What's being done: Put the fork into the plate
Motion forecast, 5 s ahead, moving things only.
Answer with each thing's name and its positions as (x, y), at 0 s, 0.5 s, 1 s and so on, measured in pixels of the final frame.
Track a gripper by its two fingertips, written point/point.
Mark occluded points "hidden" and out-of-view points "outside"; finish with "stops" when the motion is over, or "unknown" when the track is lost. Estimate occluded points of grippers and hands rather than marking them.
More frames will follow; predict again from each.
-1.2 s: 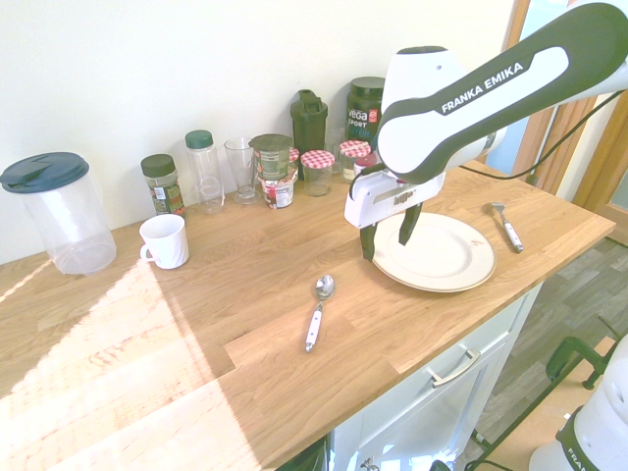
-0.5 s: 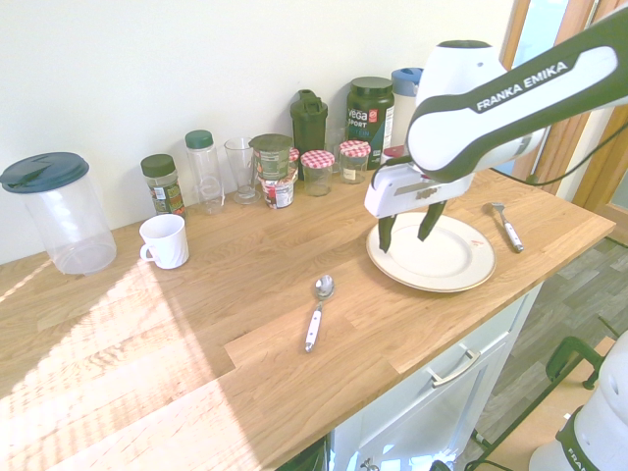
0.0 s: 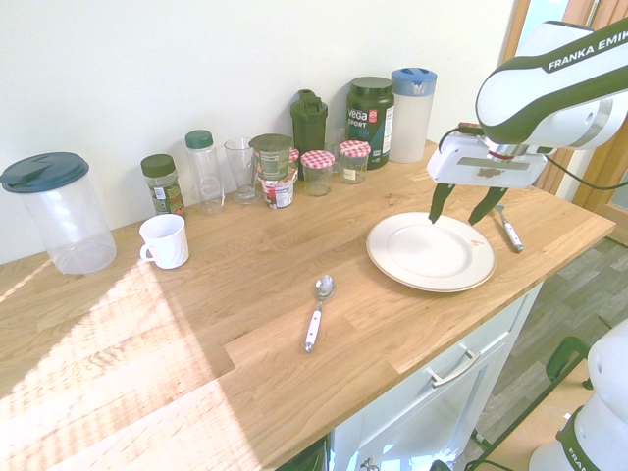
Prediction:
white-handled fork: (508, 228) (508, 228) (508, 228) (508, 228) (508, 228) (509, 228) (510, 228) (511, 228) (511, 212) (495, 201) (446, 212)
robot gripper: (433, 224)/(470, 225) (470, 227)/(510, 236) (491, 230)/(533, 242) (503, 232)/(546, 244) (505, 230)/(543, 239) (504, 228)/(533, 234) (505, 231)/(526, 235) (507, 234)/(519, 236) (506, 218)/(517, 220) (490, 206)/(501, 207) (443, 218)/(453, 217)

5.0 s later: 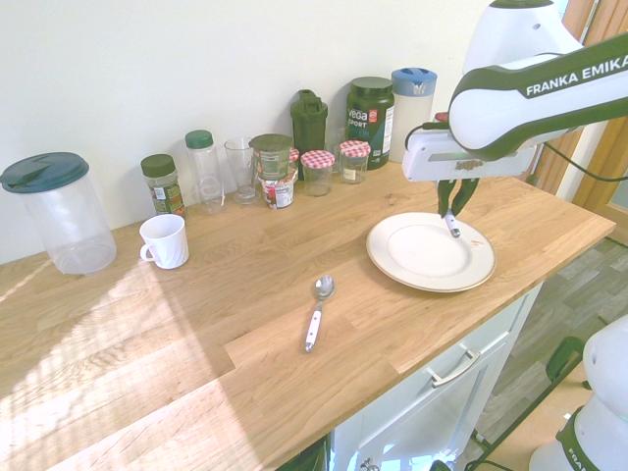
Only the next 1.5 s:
white-handled fork: (446, 212) (425, 227) (426, 235) (425, 242)
robot gripper: (443, 218)/(453, 217) (421, 234)/(431, 232) (423, 241)/(433, 239) (423, 250)/(433, 247)

